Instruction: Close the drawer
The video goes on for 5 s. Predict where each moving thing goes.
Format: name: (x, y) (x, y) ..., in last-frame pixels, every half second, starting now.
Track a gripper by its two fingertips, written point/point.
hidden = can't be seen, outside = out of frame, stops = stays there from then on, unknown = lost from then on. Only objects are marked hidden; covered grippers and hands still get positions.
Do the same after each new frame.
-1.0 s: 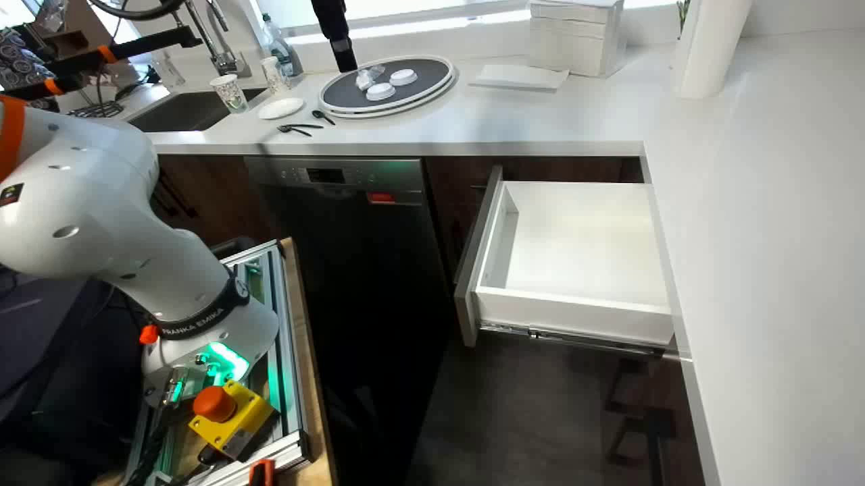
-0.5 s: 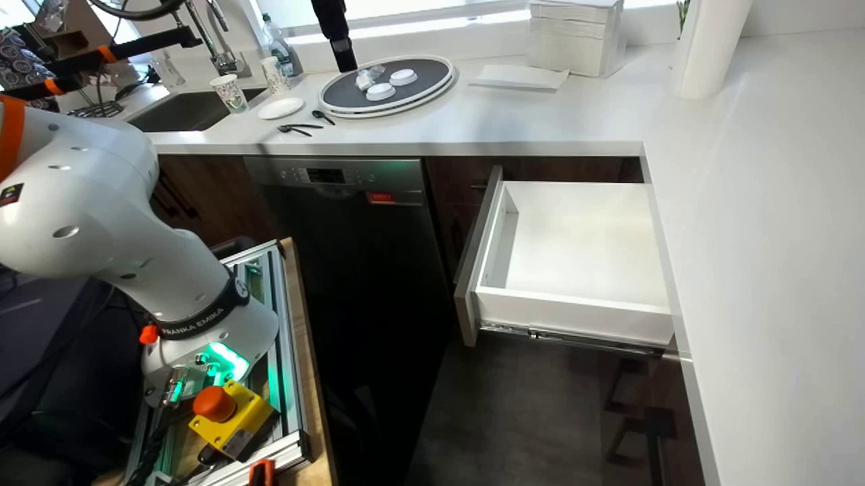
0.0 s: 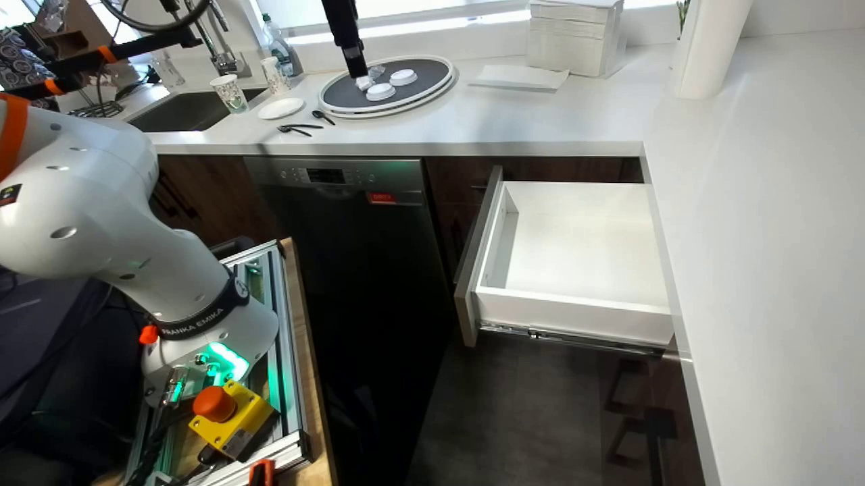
white drawer with dark wood front: (570, 261) (570, 261) (570, 261) (570, 261) (570, 261) (570, 261) (581, 261) (597, 262) (609, 263) (635, 265) (681, 267)
gripper: (364, 78)/(361, 55) (425, 146)/(427, 118) (430, 193)/(436, 166) (430, 205)/(437, 178) (444, 229)/(447, 216) (467, 229)/(467, 228) (476, 228)/(476, 228) (492, 230)/(492, 230) (509, 234)/(509, 234) (531, 235)/(531, 234) (579, 237)/(579, 237)

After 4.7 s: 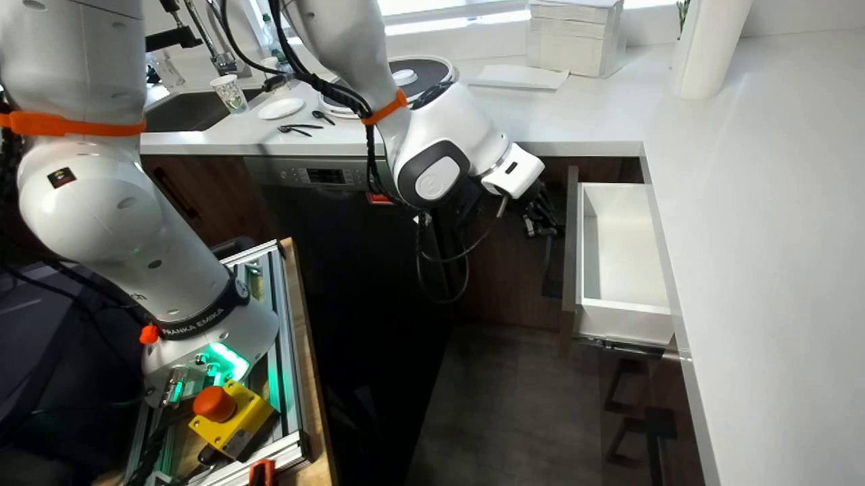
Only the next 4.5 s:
white drawer with dark wood front: (660, 266) (700, 268) (737, 271) (747, 271) stops
gripper: (557, 236)/(557, 236) (594, 238)/(594, 238) (632, 240)/(632, 240) (646, 241)/(646, 240) (644, 235)/(644, 235) (586, 227)/(585, 221) (517, 259)/(515, 233) (466, 253)/(460, 227) (445, 168)/(435, 151) (445, 141)/(436, 123)

